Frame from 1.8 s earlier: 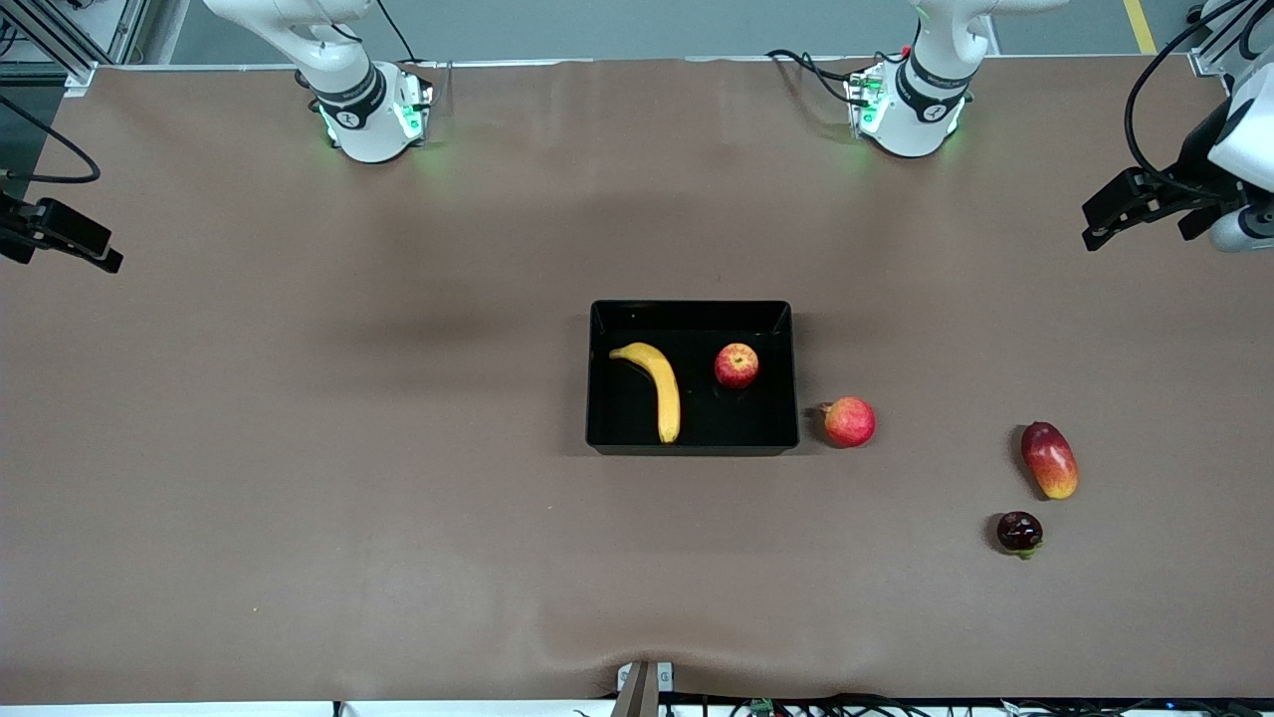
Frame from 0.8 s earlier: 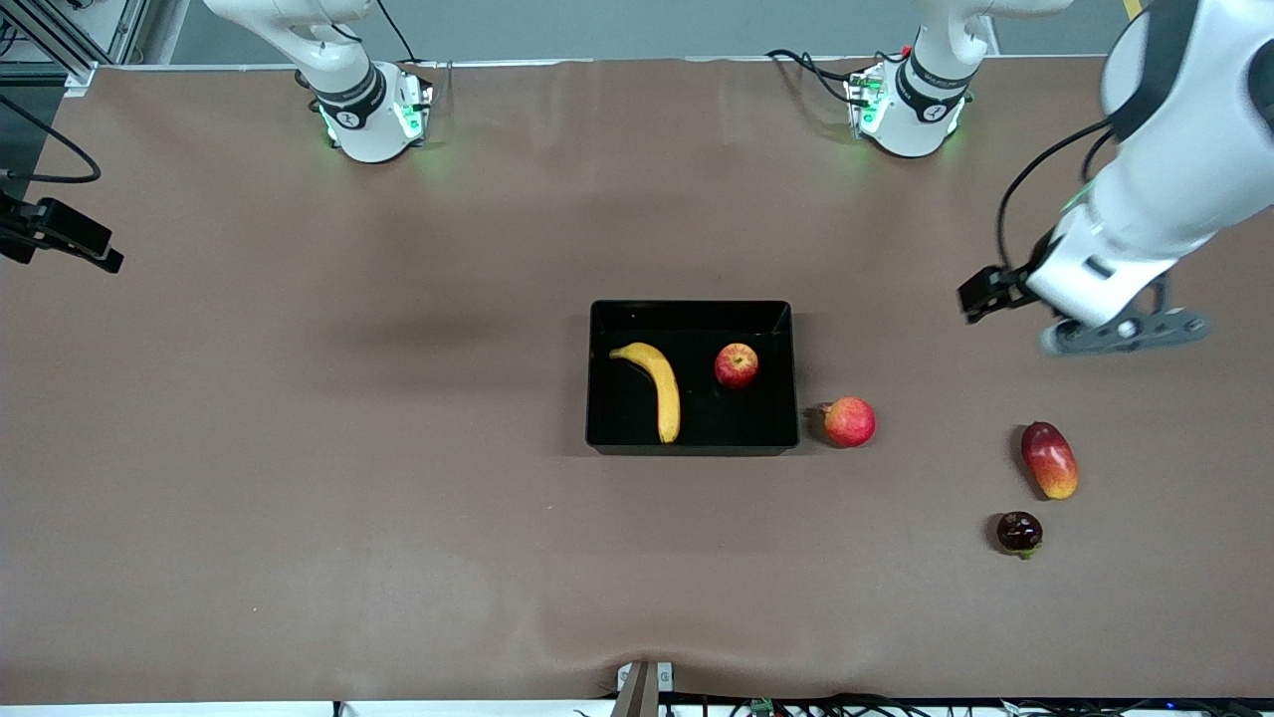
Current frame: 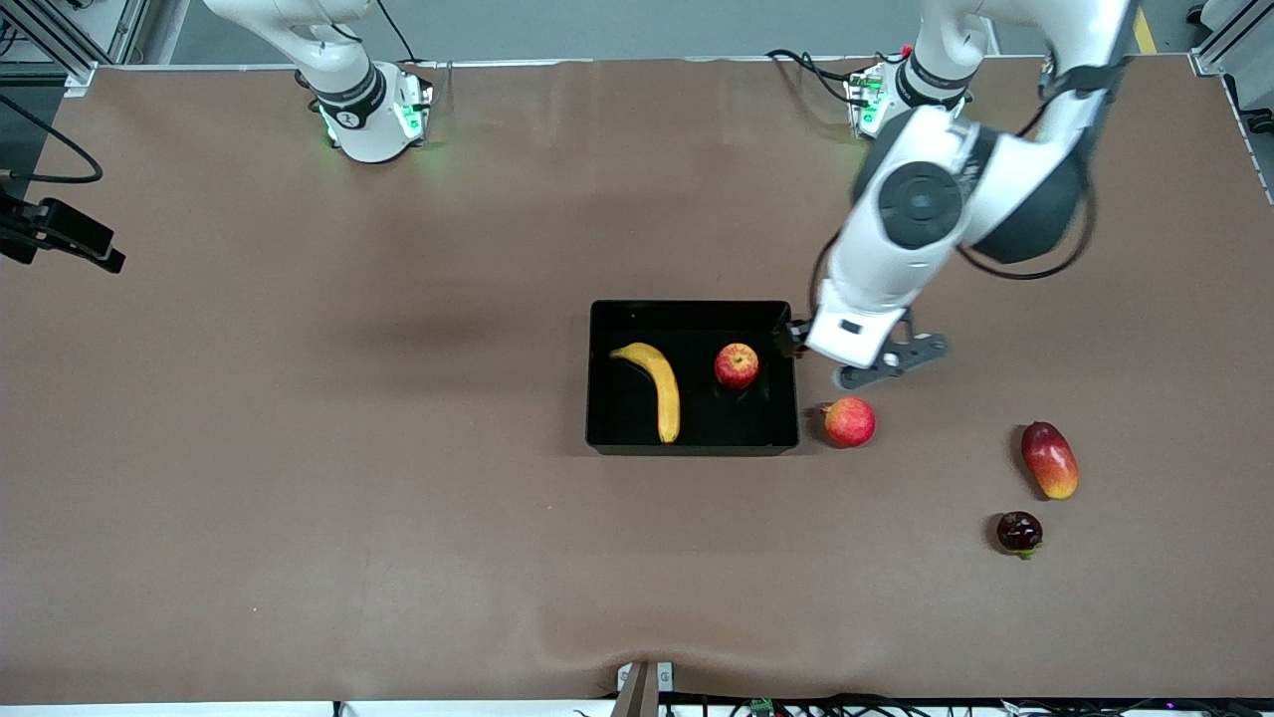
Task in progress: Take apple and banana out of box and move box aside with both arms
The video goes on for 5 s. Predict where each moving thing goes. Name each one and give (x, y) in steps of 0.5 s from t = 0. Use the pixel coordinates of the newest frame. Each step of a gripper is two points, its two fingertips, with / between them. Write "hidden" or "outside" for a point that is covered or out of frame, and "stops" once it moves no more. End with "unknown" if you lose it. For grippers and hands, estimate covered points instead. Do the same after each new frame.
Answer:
red apple: (736, 364) hidden hidden hidden hidden (914, 366) (974, 365) (960, 372) (964, 393) (966, 421) (952, 459)
robot's left gripper: (796, 353)/(855, 330) (721, 369)/(768, 338) (718, 380)/(762, 350) (721, 381)/(755, 358) (742, 380)/(783, 355) (881, 385)/(929, 360) (968, 383)/(1012, 360) (944, 388)/(983, 367) (936, 400)/(973, 380) (958, 440)/(994, 419) (941, 475)/(979, 456)
robot's right gripper: (37, 257)/(118, 265) (37, 257)/(119, 266) (39, 258)/(121, 267) (89, 280)/(168, 284) (157, 313)/(232, 313) (229, 332)/(296, 328) (237, 354)/(304, 350) (247, 355)/(312, 350) stops

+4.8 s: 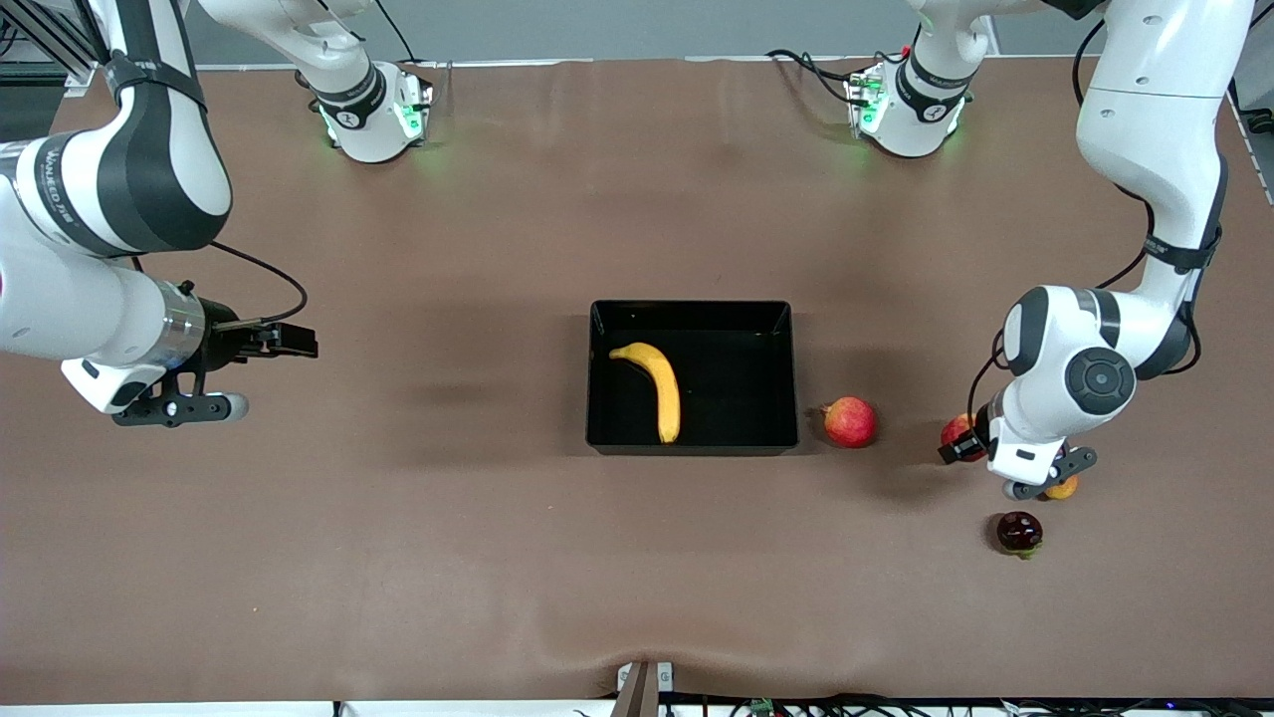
red apple: (963, 438) (937, 465) (926, 471) stops
robot's left gripper: (951, 455)/(988, 435) (920, 486)/(959, 467) (910, 489)/(958, 467) (922, 466)/(980, 444) (832, 422)/(894, 403) (744, 384)/(803, 364) (696, 368)/(752, 347) (688, 370)/(742, 349) (699, 390)/(753, 367) (688, 392)/(741, 370) (654, 382)/(706, 365)

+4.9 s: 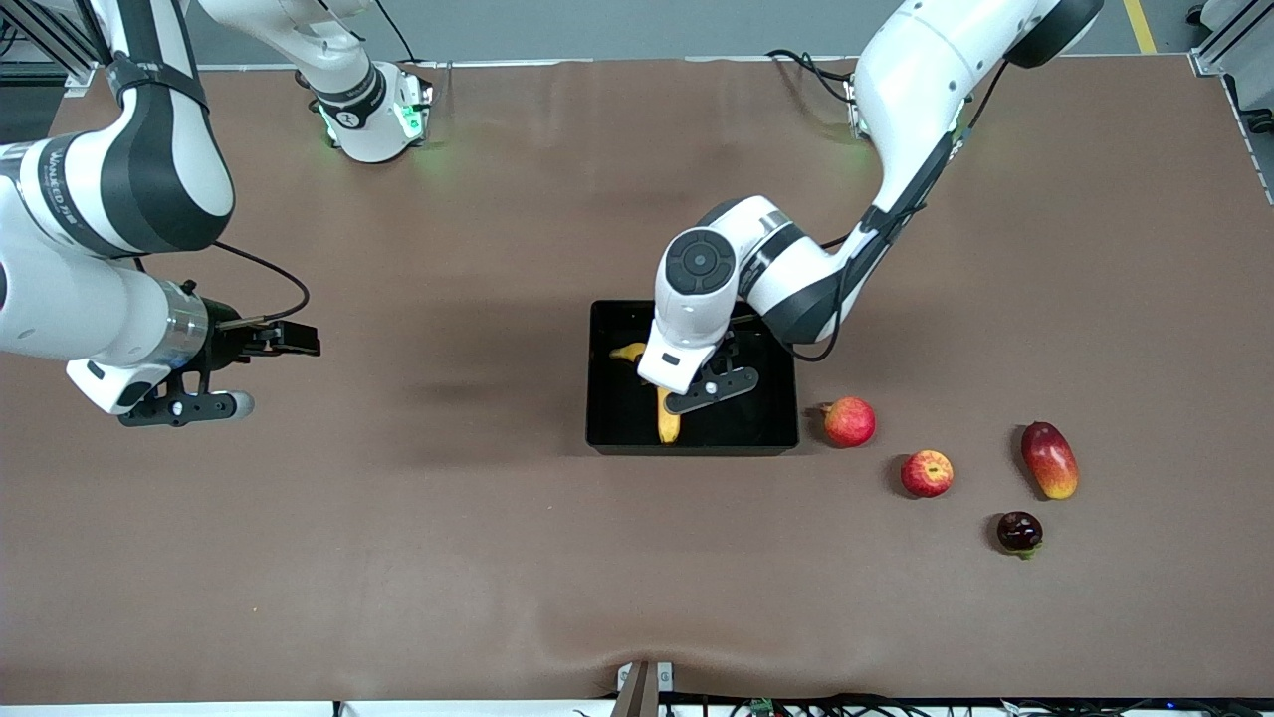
yellow banana: (657, 386) (657, 386) (655, 389) (652, 391) (659, 388) (739, 388) (910, 383) (971, 400) (978, 419) stops
robot's left gripper: (657, 382)/(710, 364) (639, 386)/(689, 371) (641, 380)/(673, 371) (641, 384)/(662, 380) (654, 376)/(676, 371) (737, 377)/(762, 369) (906, 376)/(928, 365) (975, 395)/(995, 385) (974, 414)/(992, 406) (972, 429)/(1020, 410) (1011, 412)/(1076, 393)
robot's right gripper: (250, 354)/(315, 348) (249, 355)/(314, 348) (245, 357)/(311, 349) (249, 358)/(314, 351) (299, 392)/(361, 380) (383, 406)/(443, 396) (517, 393)/(576, 382) (588, 372)/(640, 355) (593, 361)/(644, 344) (581, 367)/(630, 361) (600, 366)/(609, 366)

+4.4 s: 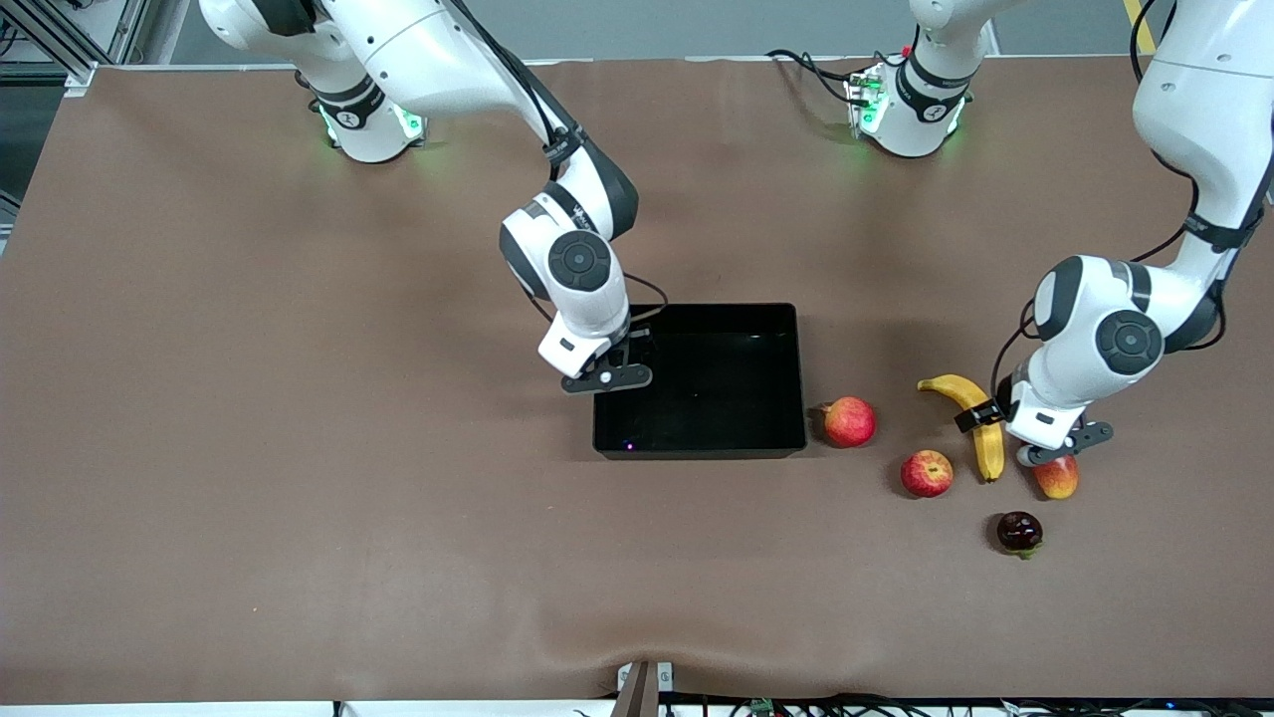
black box: (699, 380) (701, 380) (704, 380) (678, 387) (633, 399) (526, 410) (385, 405) (283, 391) (201, 379) (188, 392) (218, 420)
robot's left gripper: (968, 427)/(1010, 410) (1001, 416)/(1062, 396) (1062, 394)/(1142, 380) (1067, 370)/(1149, 359) (1032, 294)/(1126, 285) (1094, 241)/(1192, 235) (1124, 225)/(1223, 223) (1104, 225)/(1201, 225) (1114, 227)/(1212, 225) (1125, 228)/(1222, 225) (1142, 229)/(1242, 223)
robot's right gripper: (583, 364)/(636, 357) (596, 366)/(613, 365) (600, 366)/(608, 366) (601, 366)/(607, 366) (567, 376)/(570, 376) (410, 397)/(413, 397) (292, 382)/(296, 382) (158, 357)/(160, 357) (72, 359)/(75, 359) (86, 388)/(89, 388) (129, 412)/(144, 411)

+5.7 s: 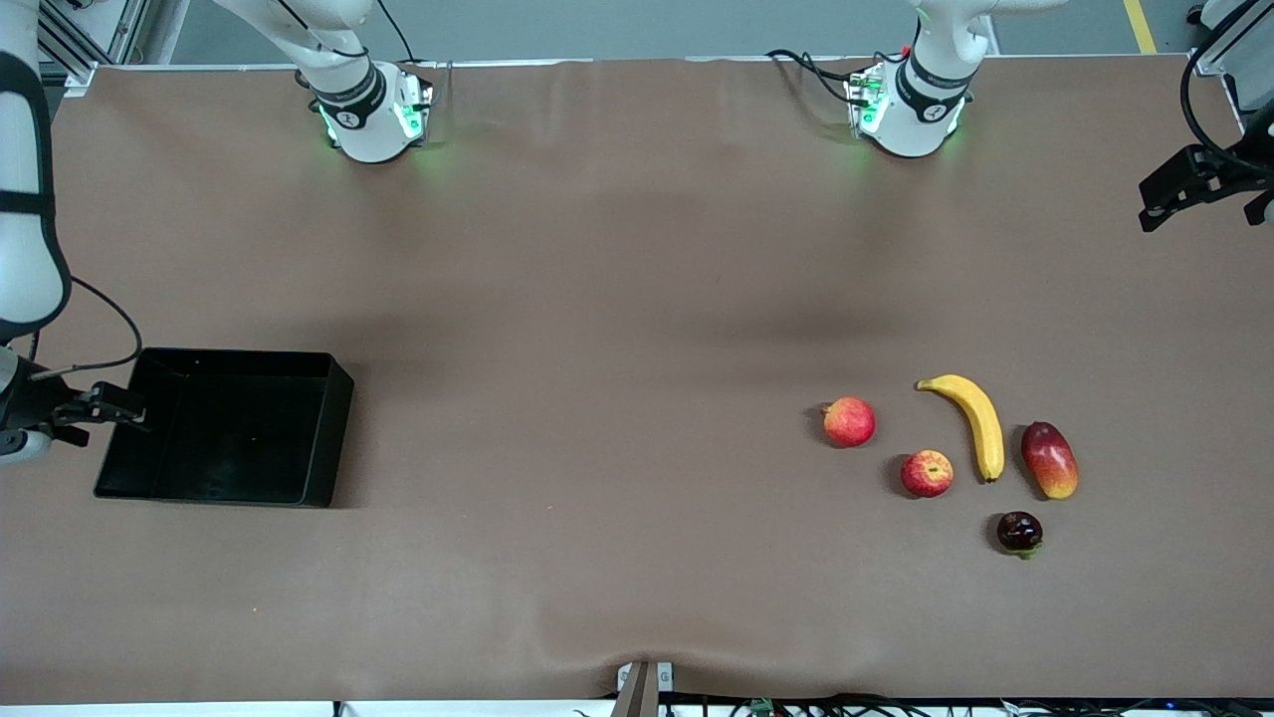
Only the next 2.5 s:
robot's left gripper: (1146, 225)/(1243, 218) (1146, 225)/(1244, 218) (1139, 226)/(1236, 220) (1124, 232)/(1217, 229) stops
robot's right gripper: (88, 439)/(150, 425) (122, 398)/(182, 388) (142, 328)/(208, 328) (97, 268)/(173, 273) (83, 259)/(161, 265) (83, 258)/(161, 265)

